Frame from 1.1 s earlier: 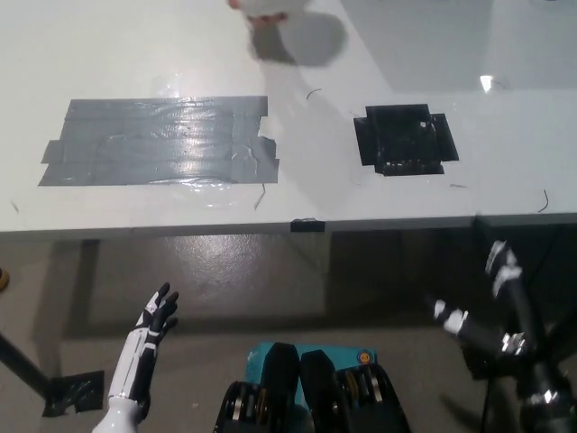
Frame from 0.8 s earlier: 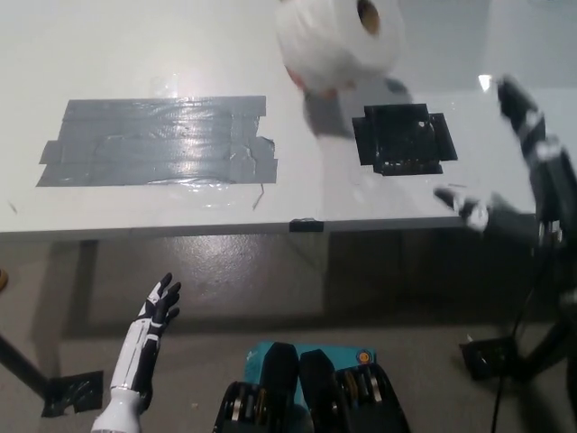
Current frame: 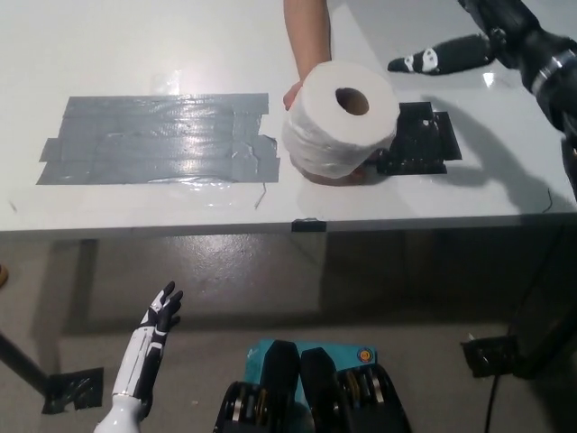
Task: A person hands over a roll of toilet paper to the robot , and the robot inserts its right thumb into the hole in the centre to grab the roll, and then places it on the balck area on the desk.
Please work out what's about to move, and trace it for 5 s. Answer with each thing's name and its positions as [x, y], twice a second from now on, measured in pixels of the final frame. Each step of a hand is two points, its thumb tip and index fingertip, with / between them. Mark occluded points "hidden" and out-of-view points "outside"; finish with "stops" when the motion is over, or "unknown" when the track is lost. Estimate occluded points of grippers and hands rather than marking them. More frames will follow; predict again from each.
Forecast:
white toilet paper roll: [341, 120] [346, 122] [351, 117] [353, 118] [352, 120] [341, 116] [327, 112] [340, 106] [347, 84] [364, 44] [422, 9]
left robot hand: [179, 303]/[173, 281] [181, 301]/[176, 281] [185, 300]/[179, 280] [186, 299]/[182, 278] [187, 298]/[182, 277] [187, 296]/[183, 275] [191, 290]/[188, 268] [196, 282]/[192, 262] [198, 279]/[194, 258] [198, 279]/[196, 256] [198, 285]/[197, 252]
right robot hand: [388, 67]/[433, 0] [372, 71]/[395, 0] [356, 96]/[364, 3] [360, 104]/[358, 16] [363, 119]/[352, 39] [344, 122]/[330, 53] [322, 113]/[315, 54] [342, 105]/[345, 52] [360, 85]/[385, 44] [393, 49]/[419, 49] [460, 3]/[465, 40]
human hand: [287, 106]/[308, 173] [294, 103]/[311, 174] [298, 100]/[317, 171] [301, 100]/[318, 171] [301, 101]/[320, 172] [292, 97]/[313, 164] [287, 92]/[305, 158] [292, 88]/[309, 160] [278, 58]/[298, 138] [285, 25]/[296, 91] outside

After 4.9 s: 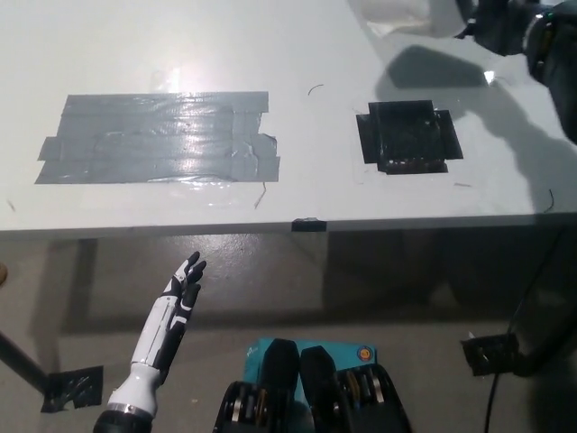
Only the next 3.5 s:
white toilet paper roll: [417, 5] [445, 29] [452, 93] [424, 112] [418, 113] [412, 112] stops
right robot hand: [456, 0]/[454, 37] [477, 13]/[507, 54] [463, 86]/[490, 46] [433, 106]/[455, 64] [427, 102]/[445, 56] [425, 65]/[440, 22] [424, 38]/[448, 6] [421, 111]/[444, 41]

